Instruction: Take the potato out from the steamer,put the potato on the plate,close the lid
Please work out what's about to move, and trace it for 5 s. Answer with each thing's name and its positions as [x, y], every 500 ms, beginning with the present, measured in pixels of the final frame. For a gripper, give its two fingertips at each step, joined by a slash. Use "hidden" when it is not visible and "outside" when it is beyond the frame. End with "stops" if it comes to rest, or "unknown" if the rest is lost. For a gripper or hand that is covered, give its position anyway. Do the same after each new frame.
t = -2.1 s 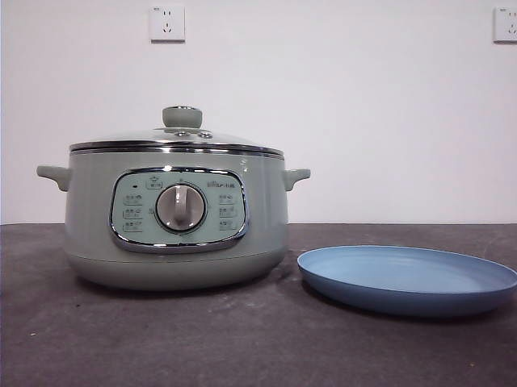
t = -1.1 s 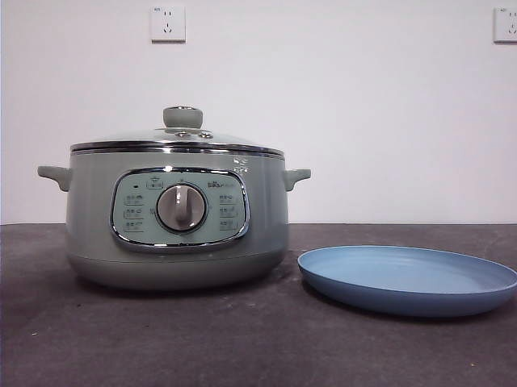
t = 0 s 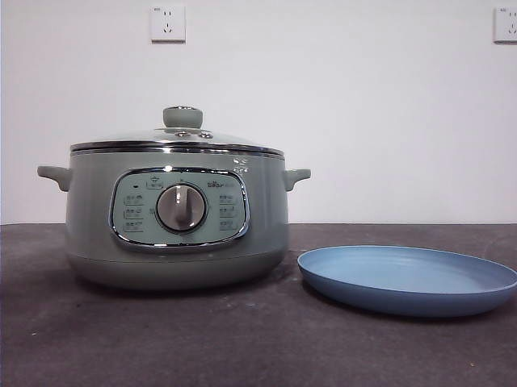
glass lid with knob: [177, 137] [177, 137] [177, 137] [177, 137] [178, 137] [179, 129] [122, 58] [53, 0] hidden hidden hidden
left gripper: outside [91, 17]/[121, 0] [117, 55]/[154, 40] [159, 117]/[207, 104] [174, 127]/[206, 122] [175, 115]/[204, 111] outside outside outside outside outside
right gripper: outside outside outside outside outside outside outside [238, 15]/[296, 69] [156, 92]/[225, 125] [150, 179]/[217, 185] [160, 204]/[212, 206]

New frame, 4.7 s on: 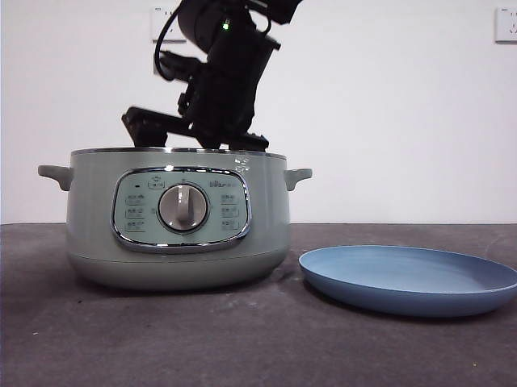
glass lid with knob: hidden hidden hidden hidden hidden hidden hidden hidden [84, 18] [144, 72] [171, 123]
orange-brown potato: hidden hidden hidden [382, 9] [417, 129] [407, 227] [402, 261] stops
left gripper: outside outside outside outside outside outside outside outside outside [138, 51]/[176, 45] [167, 111]/[198, 107]
right gripper: [152, 199]/[218, 201] [168, 204]/[211, 206] [260, 99]/[308, 100] [349, 7]/[402, 6] [376, 127]/[438, 106] [368, 222]/[426, 211] [364, 256]/[420, 247] [362, 235]/[426, 231] [368, 168]/[444, 177] [403, 31]/[482, 59] outside

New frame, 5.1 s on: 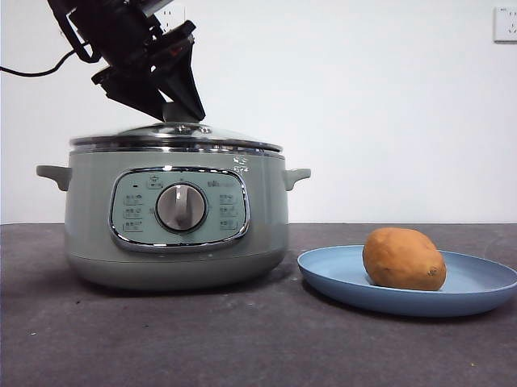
left gripper: [173, 123]/[202, 120] [175, 127]/[205, 122] [163, 127]/[212, 114] outside outside outside outside outside outside outside outside
right gripper: outside outside outside [451, 0]/[499, 31] [431, 0]/[476, 8] [428, 0]/[473, 5] stops

